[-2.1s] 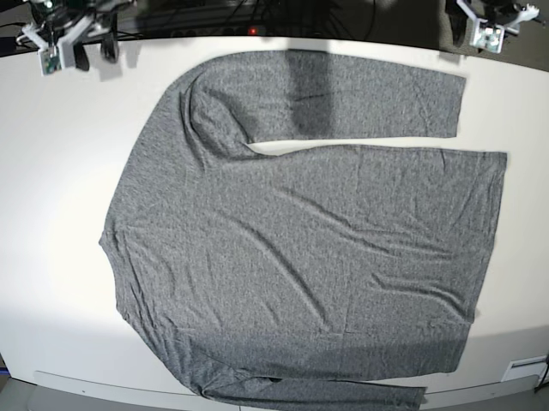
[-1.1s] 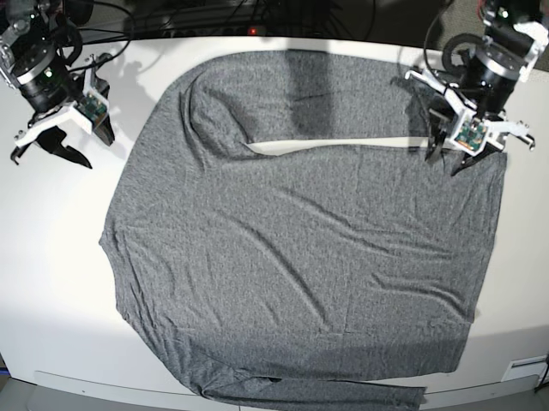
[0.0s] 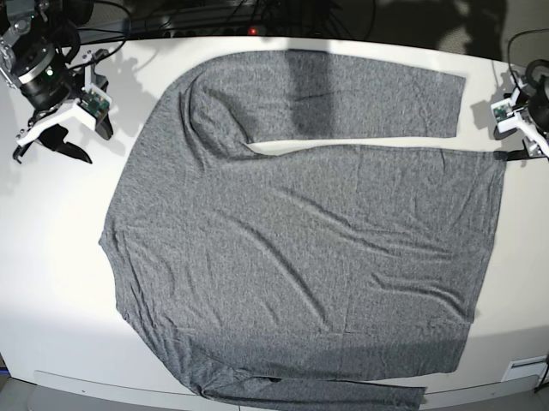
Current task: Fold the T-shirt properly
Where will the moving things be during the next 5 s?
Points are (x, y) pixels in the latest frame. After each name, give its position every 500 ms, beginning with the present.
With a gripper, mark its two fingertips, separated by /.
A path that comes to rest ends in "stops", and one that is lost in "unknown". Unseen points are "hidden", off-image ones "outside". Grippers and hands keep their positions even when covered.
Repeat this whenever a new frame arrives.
grey long-sleeved T-shirt: (301, 229) (301, 229) (300, 229) (300, 229) (299, 229) (299, 229) (299, 229) (299, 229) (298, 229) (299, 234) (299, 241)
left gripper: (90, 162)/(109, 139) (95, 162)/(116, 139) (100, 163)/(123, 139) (85, 152)/(106, 128) (145, 90)/(163, 57) (165, 105)/(188, 72) (175, 99)/(188, 82) (178, 87)/(184, 82) (186, 95)/(190, 91) (183, 128)/(187, 123) (145, 170)/(150, 166)
right gripper: (496, 137)/(496, 156) (489, 155)/(491, 171) (483, 172)/(486, 187) (478, 171)/(480, 176) (468, 168)/(471, 173) (466, 167)/(470, 172) (466, 167)/(469, 172) (466, 167)/(469, 172) (450, 159)/(454, 164) (472, 172)/(475, 177) (474, 178)/(477, 183)

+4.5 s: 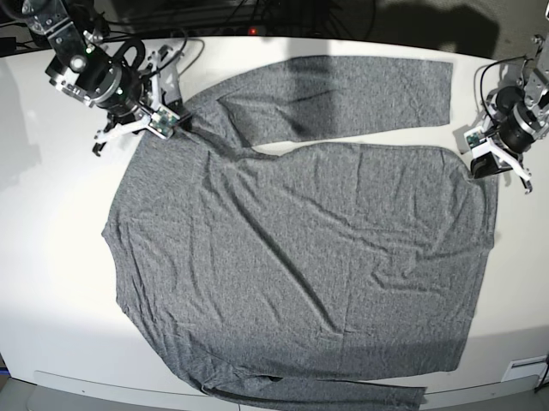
grey long-sleeved T-shirt: (299, 234) (299, 241) (300, 249) (294, 266) (291, 271) (289, 274) stops
left gripper: (183, 128)/(187, 123) (145, 170)/(150, 166) (152, 234)/(157, 229) (139, 262)/(146, 259) (135, 276)/(142, 272) (134, 285)/(142, 282) (138, 288)/(146, 285) (142, 291)/(150, 287) (131, 299)/(155, 296) (112, 308)/(159, 304) (109, 303)/(158, 299)
right gripper: (472, 172)/(475, 177) (474, 178)/(477, 183) (468, 214)/(472, 219) (475, 245)/(480, 248) (476, 250)/(482, 253) (476, 255)/(482, 257) (474, 260)/(480, 262) (472, 265)/(479, 267) (471, 267)/(478, 269) (471, 267)/(478, 269) (462, 274)/(485, 289)

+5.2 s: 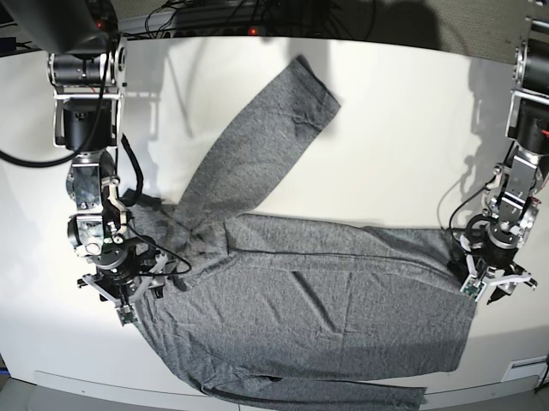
grey long-sleeved T-shirt: (287, 276) (287, 276) (287, 276) (287, 276) (287, 276) (287, 276) (287, 277) (287, 279) (288, 284) (289, 292) (291, 298)
left gripper: (108, 301)/(159, 297) (108, 300)/(159, 295) (85, 287)/(133, 282) (51, 282)/(103, 279) (37, 286)/(88, 285) stops
right gripper: (456, 278)/(490, 302) (469, 266)/(494, 290) (434, 241)/(465, 251) (352, 155)/(382, 174) (293, 76)/(320, 101) (287, 78)/(303, 93) (280, 80)/(286, 85) (289, 90)/(294, 95) (290, 129)/(295, 133) (307, 212)/(312, 217) (329, 277)/(334, 282)

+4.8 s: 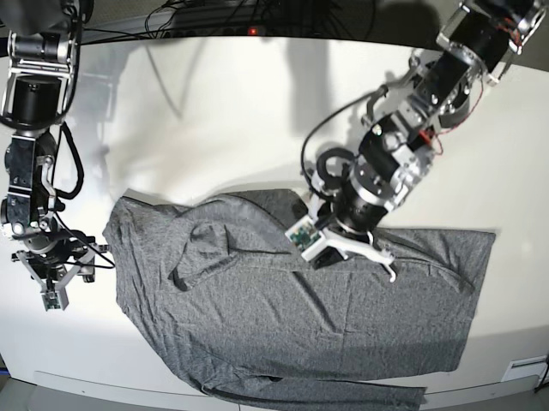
left gripper: (37, 283)/(90, 282) (37, 282)/(90, 281) (38, 281)/(91, 280) (38, 281)/(91, 280) (39, 280)/(94, 280) (39, 280)/(94, 279) (39, 279)/(94, 279) (40, 279)/(94, 278) (68, 285)/(108, 288) (113, 284)/(155, 282) (132, 253)/(170, 248)
right gripper: (310, 262)/(315, 267) (354, 294)/(360, 299) (386, 307)/(392, 312) (407, 307)/(413, 311) (410, 310)/(416, 314) (417, 310)/(423, 315) (410, 304)/(415, 329) (408, 293)/(415, 344) (421, 305)/(468, 331) (430, 275)/(476, 294) (428, 258)/(474, 269)

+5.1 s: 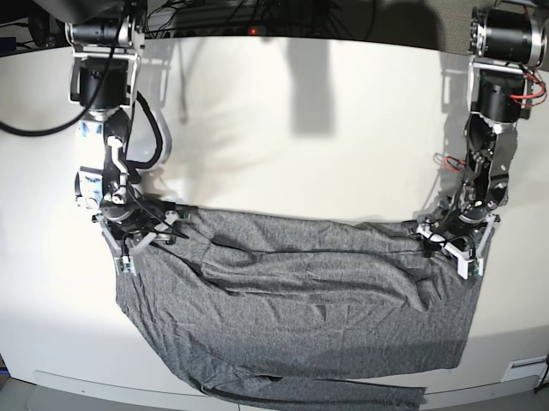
grey long-sleeved T-shirt: (293, 298) (293, 293) (293, 275) (294, 248) (294, 213) (293, 202) (293, 198) (292, 197) (291, 192) (289, 186) (289, 184)
left gripper: (135, 245)/(171, 241) (138, 222)/(162, 216) (140, 189)/(162, 180) (143, 147)/(168, 137) (128, 110)/(152, 96) (121, 112)/(147, 99) (115, 119)/(145, 108) (111, 105)/(138, 94) (108, 91)/(134, 80) (99, 90)/(125, 80) (74, 100)/(120, 86)
right gripper: (427, 255)/(474, 265) (438, 242)/(482, 250) (448, 213)/(491, 219) (456, 179)/(499, 182) (456, 133)/(502, 133) (449, 110)/(492, 111) (443, 96)/(480, 99) (442, 96)/(480, 99) (443, 93)/(479, 99) (446, 88)/(482, 96) (448, 87)/(483, 95)

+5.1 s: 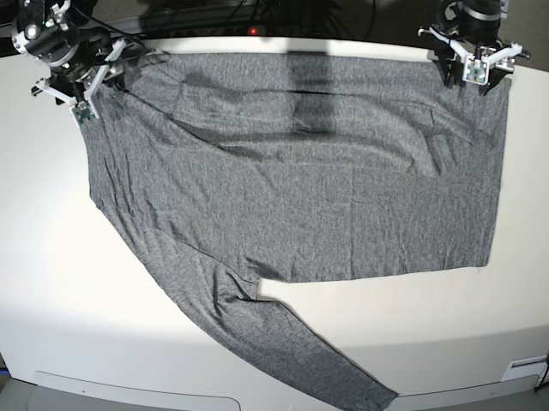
left gripper: (69, 103)/(119, 88) (60, 110)/(121, 96) (62, 110)/(125, 96) (63, 110)/(128, 97) (73, 117)/(129, 103) (89, 129)/(130, 114) (97, 189)/(128, 180) (82, 314)/(114, 313) (55, 403)/(90, 406) (65, 409)/(102, 409) (137, 409)/(176, 409)
right gripper: (449, 86)/(483, 94) (449, 86)/(483, 93) (441, 85)/(477, 95) (447, 88)/(484, 97) (464, 114)/(503, 123) (483, 160)/(525, 169) (505, 235)/(542, 240) (530, 333)/(547, 333) (546, 385)/(547, 385) outside outside

